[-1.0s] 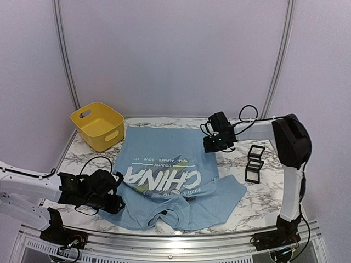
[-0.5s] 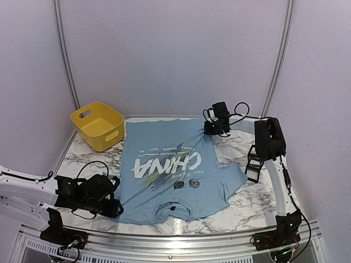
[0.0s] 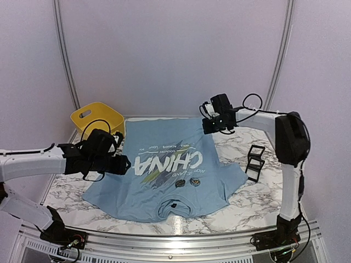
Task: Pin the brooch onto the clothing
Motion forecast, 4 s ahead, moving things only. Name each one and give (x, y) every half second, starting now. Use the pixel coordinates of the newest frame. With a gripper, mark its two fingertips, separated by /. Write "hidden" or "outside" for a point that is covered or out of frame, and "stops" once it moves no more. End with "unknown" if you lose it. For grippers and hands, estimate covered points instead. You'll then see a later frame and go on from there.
blue printed T-shirt: (167, 173) (168, 174) (168, 176) (169, 178) stops
dark round brooch: (180, 183) (181, 186) (182, 192) (182, 195) (182, 195) (182, 195) (182, 195) (182, 196) (181, 198)
lighter round brooch: (195, 181) hidden (198, 192) (198, 192) (198, 192) (198, 192) (198, 192) (197, 194) (196, 196)
robot's left gripper: (119, 164)/(130, 165) (124, 146)/(133, 146) (123, 145)/(132, 147) (112, 133)/(123, 134) (97, 182)/(107, 181) (93, 185)/(103, 181) (115, 186)/(123, 188) (112, 211)/(119, 213) (107, 194)/(120, 199)
robot's right gripper: (205, 129)/(205, 129) (194, 209)/(194, 209) (197, 224)/(197, 224) (209, 182)/(209, 182) (242, 177)/(242, 177) (248, 179)/(248, 179) (217, 179)/(217, 179) (199, 225)/(199, 225) (198, 206)/(206, 203)

